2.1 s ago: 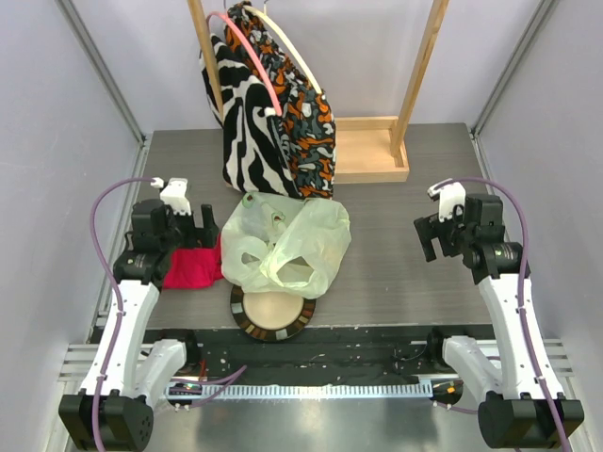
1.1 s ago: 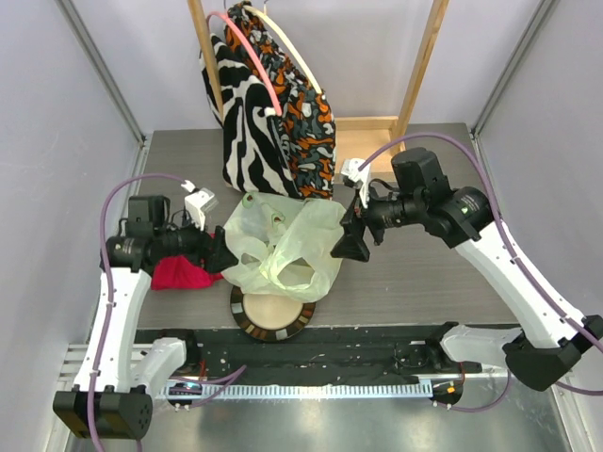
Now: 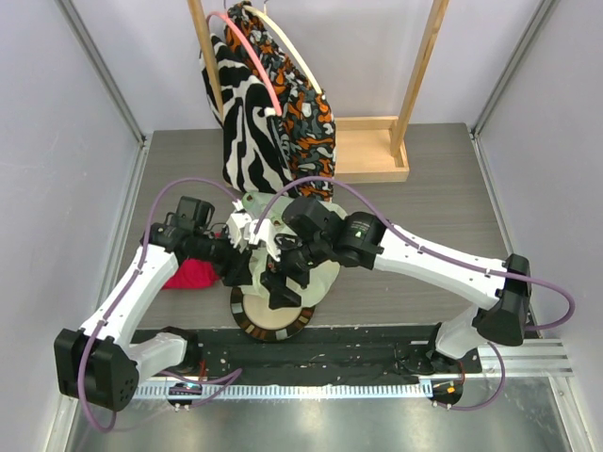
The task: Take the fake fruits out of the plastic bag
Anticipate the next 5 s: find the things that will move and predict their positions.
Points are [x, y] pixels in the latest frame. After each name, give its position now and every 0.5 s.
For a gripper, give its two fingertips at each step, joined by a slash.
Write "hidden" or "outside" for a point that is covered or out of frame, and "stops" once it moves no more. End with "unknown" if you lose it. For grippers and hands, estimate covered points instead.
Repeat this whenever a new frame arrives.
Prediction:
pale green plastic bag: [285, 248] [286, 249] [283, 239] [345, 206] [416, 175] [422, 190] [407, 211] [403, 213] stops
dark-rimmed plate: [273, 299] [273, 299] [273, 299] [273, 299] [273, 299] [273, 299] [273, 299] [273, 299] [273, 299] [302, 282] [325, 269]
round yellow fake fruit: hidden hidden hidden hidden [420, 218] [428, 222] [428, 226] [424, 228] stops
robot's left gripper: [245, 265]/[254, 281] [251, 268]/[256, 276] [260, 266]/[260, 267] [319, 194]/[319, 194] [356, 106]/[357, 106] [345, 173]/[346, 174] [293, 181]/[312, 201] [223, 259]/[253, 253] [218, 302]/[243, 292] [266, 290]/[272, 286] [291, 278]/[296, 275]
robot's right gripper: [270, 307]/[273, 276] [273, 319]/[277, 288] [298, 254]/[298, 254] [428, 169]/[428, 169] [518, 132]/[518, 132] [493, 172]/[497, 173] [465, 164]/[509, 144] [426, 192]/[455, 172] [408, 192]/[436, 177] [404, 193]/[431, 178] [406, 197]/[434, 182]

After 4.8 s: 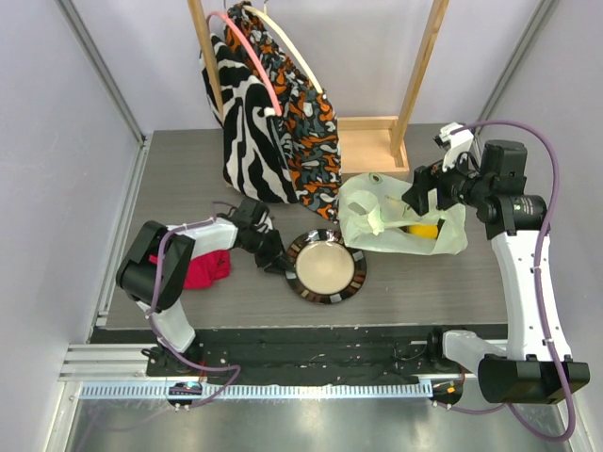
round yellow fake fruit: [423, 231] [423, 231] [422, 230] [420, 230] [425, 230] [421, 221] [416, 218] hidden hidden hidden [424, 226]
robot's left gripper: [289, 273]/[294, 270] [284, 283]/[301, 277] [298, 210]/[317, 225] [353, 209]/[361, 238] [367, 199]/[367, 200] [352, 165]/[353, 165] [362, 185]/[363, 185] [358, 181]/[359, 181] [346, 195]/[346, 196] [353, 203]/[353, 203] [352, 205]/[352, 205]
robot's right gripper: [404, 196]/[431, 181] [410, 202]/[439, 187] [420, 222]/[453, 202] [426, 217]/[461, 201] [435, 201]/[445, 199] [460, 212]/[493, 208] [440, 176]/[454, 168] [387, 201]/[392, 198] [410, 242]/[418, 240] [399, 224]/[413, 221] [383, 207]/[403, 205]

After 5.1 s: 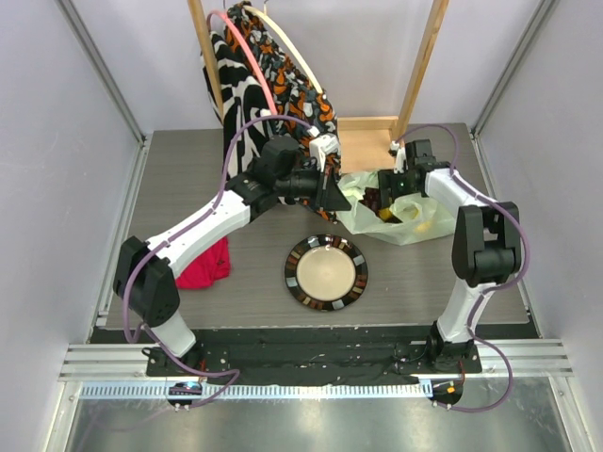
yellow fake pear: [386, 212] [386, 213] [387, 183] [343, 217] [320, 273] [305, 265] stops
zebra-print cloth on pink hanger: [246, 123] [246, 123] [246, 123] [244, 121] [234, 109] [232, 108] [232, 108] [238, 111] stops
robot's left gripper: [351, 206]/[351, 206] [351, 207]/[352, 207] [355, 203]/[355, 203] [342, 186]/[342, 186] [332, 180]/[332, 181] [326, 189]/[326, 189] [324, 191]/[324, 191] [330, 208]/[331, 208] [329, 219]/[330, 219] [328, 223]/[328, 223] [330, 225]/[330, 225]
robot's right gripper: [381, 207]/[402, 205] [385, 208]/[399, 207] [385, 184]/[399, 181] [343, 221]/[351, 207] [322, 279]/[322, 261] [306, 273]/[306, 257] [319, 265]/[324, 232] [354, 190]/[354, 190] [385, 237]/[385, 237] [390, 239]/[393, 235] [387, 240]/[406, 223]

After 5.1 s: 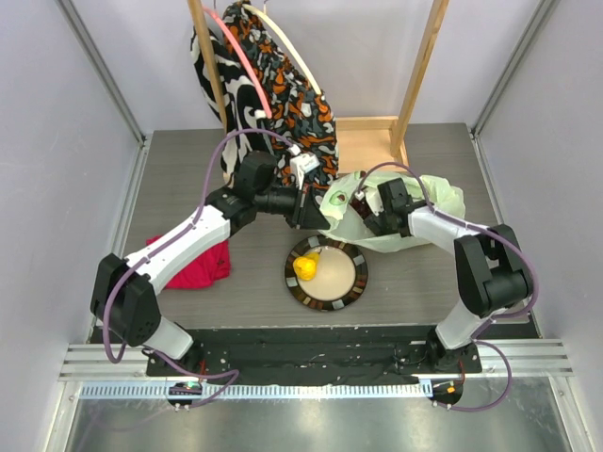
pale green plastic bag: [394, 211] [394, 210] [397, 202] [398, 198] [396, 195] [396, 195] [396, 197] [399, 208] [396, 215] [391, 223] [391, 220]
dark purple fake mangosteen: hidden hidden [358, 247] [330, 281] hidden hidden [323, 254] stops
dark red fake grapes: [363, 205] [368, 201] [374, 194] [373, 194] [368, 194] [368, 195] hidden [366, 198] [363, 202] stops
robot's left gripper: [330, 225]/[330, 225] [337, 213]/[337, 214] [340, 193]/[341, 193] [335, 190]/[336, 191] [331, 192]/[331, 192] [331, 193]/[331, 193] [333, 194]/[334, 194] [337, 217]/[338, 218] [328, 219]/[329, 220] [326, 222]/[327, 222] [322, 224]/[323, 224]
robot's right gripper: [389, 239]/[405, 224] [381, 207]/[397, 192] [364, 250]/[372, 227] [339, 286]/[337, 264] [341, 272]/[338, 252] [330, 267]/[327, 236] [353, 237]/[366, 197] [367, 215]/[370, 212] [368, 241]/[376, 231] [369, 212]/[374, 206] [404, 214]/[407, 211]

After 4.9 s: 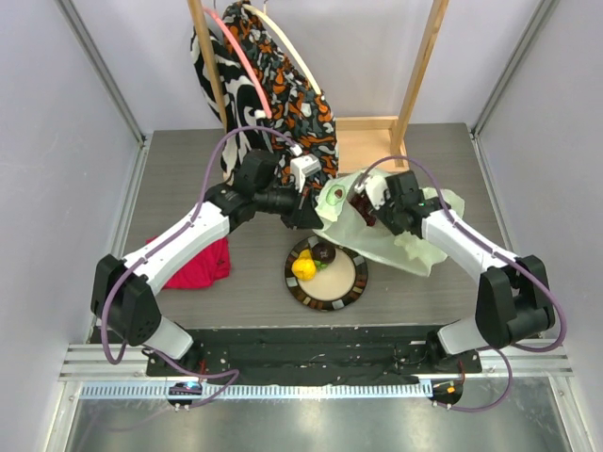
pale green plastic bag: [391, 221] [391, 213] [390, 202] [387, 189] [391, 197] [394, 196] [396, 202] [392, 192] [392, 192] [392, 193] [393, 202]
green fake lime: hidden [395, 202] [389, 196] [381, 188] [389, 195] [386, 229] [341, 251] hidden hidden [340, 255] [340, 255]
round yellow fake fruit: hidden [417, 228] [411, 217] [405, 202] [410, 210] hidden hidden [404, 209] [403, 211] hidden hidden
dark red fake grapes: [364, 206] [366, 204] [364, 199] [360, 195] hidden [366, 195] [368, 194] [366, 193] [366, 193] [366, 193] hidden
robot's left gripper: [323, 224]/[323, 224] [319, 232]/[319, 232] [332, 225]/[332, 225] [334, 227]/[335, 227] [340, 220]/[340, 220] [335, 193]/[335, 194] [336, 190]/[336, 190] [331, 190]/[331, 190] [330, 191]/[330, 191] [330, 191]/[331, 192] [329, 201]/[329, 201]
robot's right gripper: [391, 224]/[393, 222] [414, 224]/[430, 213] [389, 205]/[409, 190] [379, 194]/[395, 182] [382, 199]/[400, 186] [388, 240]/[403, 224] [346, 261]/[346, 232] [352, 272]/[343, 249] [350, 268]/[334, 241] [352, 236]/[354, 199] [370, 214]/[378, 203]

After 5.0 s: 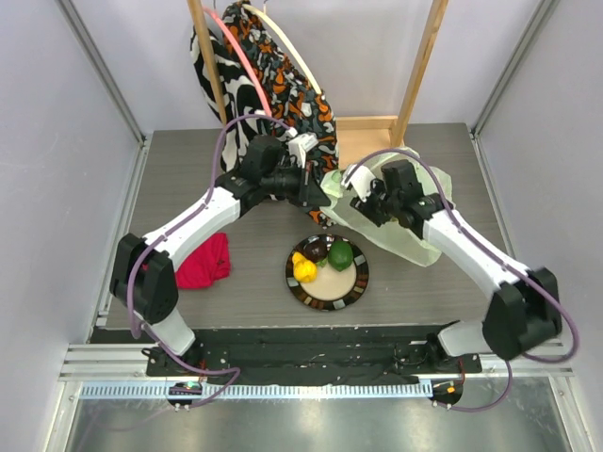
pale green plastic bag: [393, 203] [394, 194] [396, 192] [396, 195] [398, 189] [394, 191] stops
round yellow fake fruit: hidden [408, 214] [407, 215] [407, 192] [355, 258] [355, 270] [355, 274] [347, 277] [330, 286] stops
robot's left gripper: [329, 201]/[330, 201] [328, 203]/[328, 203] [328, 204]/[328, 204] [330, 202]/[331, 202] [334, 187]/[334, 188] [326, 196]/[326, 196] [324, 194]/[325, 194] [326, 195]/[326, 195] [328, 197]/[328, 197] [337, 210]/[337, 210] [338, 220]/[338, 221]
robot's right gripper: [366, 212]/[374, 200] [390, 211]/[413, 194] [398, 222]/[418, 205] [395, 194]/[415, 174] [352, 272]/[354, 241] [352, 286]/[355, 260] [349, 283]/[356, 253] [348, 244]/[362, 209] [399, 229]/[411, 217] [403, 226]/[423, 207] [419, 205]/[440, 187]

